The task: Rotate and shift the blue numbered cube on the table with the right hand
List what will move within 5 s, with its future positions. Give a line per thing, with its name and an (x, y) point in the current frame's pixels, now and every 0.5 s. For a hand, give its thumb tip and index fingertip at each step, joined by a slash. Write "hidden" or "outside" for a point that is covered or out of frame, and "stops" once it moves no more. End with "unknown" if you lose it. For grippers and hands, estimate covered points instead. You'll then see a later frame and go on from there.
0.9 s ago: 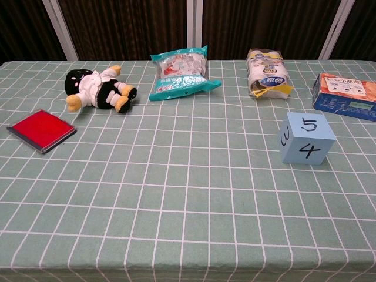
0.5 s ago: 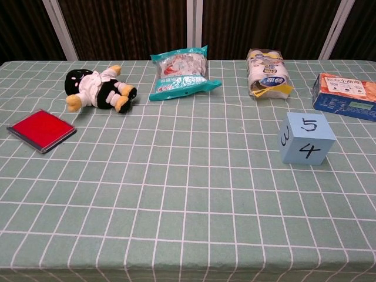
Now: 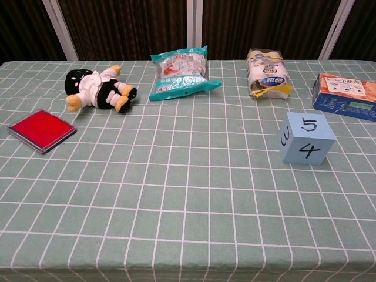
blue numbered cube: (306, 139) (306, 139) (306, 139) (303, 139) (288, 137) (272, 133) (259, 130) (253, 129) (251, 129) (252, 129) (259, 126)
right robot hand: outside outside (375, 164)/(351, 138) (373, 170)/(335, 144) (353, 172)/(304, 146) (322, 163)/(273, 138) (288, 148)/(243, 127) (269, 137)/(229, 120) (266, 125)/(227, 112) (268, 125)/(229, 114) (274, 120)/(237, 110)

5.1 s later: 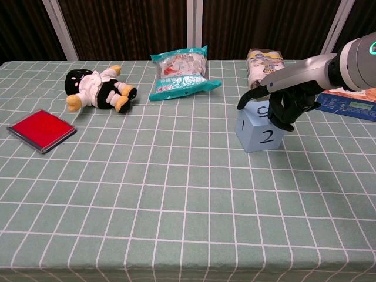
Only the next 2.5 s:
right robot hand: (275, 119)/(239, 108) (277, 117)/(241, 105) (281, 112)/(245, 100) (277, 106)/(241, 93) outside outside

